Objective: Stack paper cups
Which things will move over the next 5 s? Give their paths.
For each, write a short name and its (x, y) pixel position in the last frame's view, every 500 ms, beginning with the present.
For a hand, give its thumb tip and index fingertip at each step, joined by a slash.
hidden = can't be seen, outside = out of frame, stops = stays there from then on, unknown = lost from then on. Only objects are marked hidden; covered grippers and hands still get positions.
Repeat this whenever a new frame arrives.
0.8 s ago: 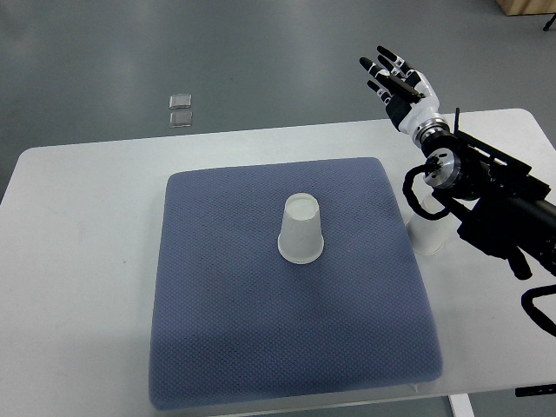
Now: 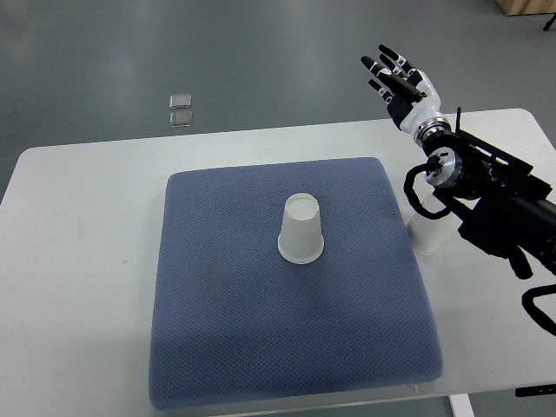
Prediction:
white paper cup: (430, 224) (430, 224) (430, 224) (430, 224) (430, 224) (430, 224) (430, 224) (429, 218) (428, 210) (425, 200) (391, 172)
black and white robot hand: (378, 74)/(381, 47) (391, 59)/(395, 31) (389, 44)/(391, 6) (408, 135)/(391, 100) (447, 195)/(412, 170) (447, 222)/(412, 201) (444, 232)/(411, 209) (440, 228)/(411, 206) (436, 221)/(409, 201) (430, 212)/(407, 193) (398, 184)/(371, 165)

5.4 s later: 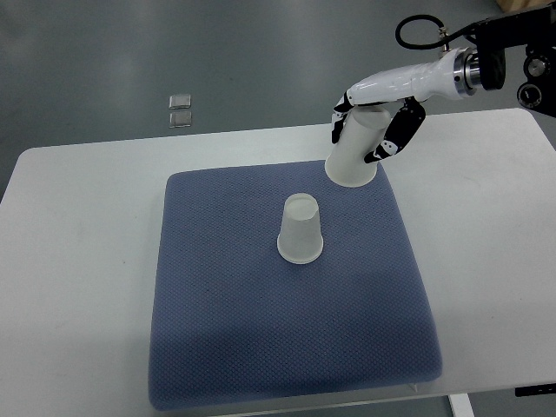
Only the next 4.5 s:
white paper cup: (357, 148) (309, 174) (307, 189) (306, 204) (303, 217) (301, 224) stops
black and white robot hand: (366, 160)/(334, 142) (319, 186)/(286, 170) (317, 201)/(285, 185) (314, 215)/(284, 201) (315, 192)/(278, 172) (323, 128)/(290, 96) (334, 53)/(314, 9) (448, 12)/(453, 0) (448, 37)/(449, 14) (429, 62)/(429, 37)

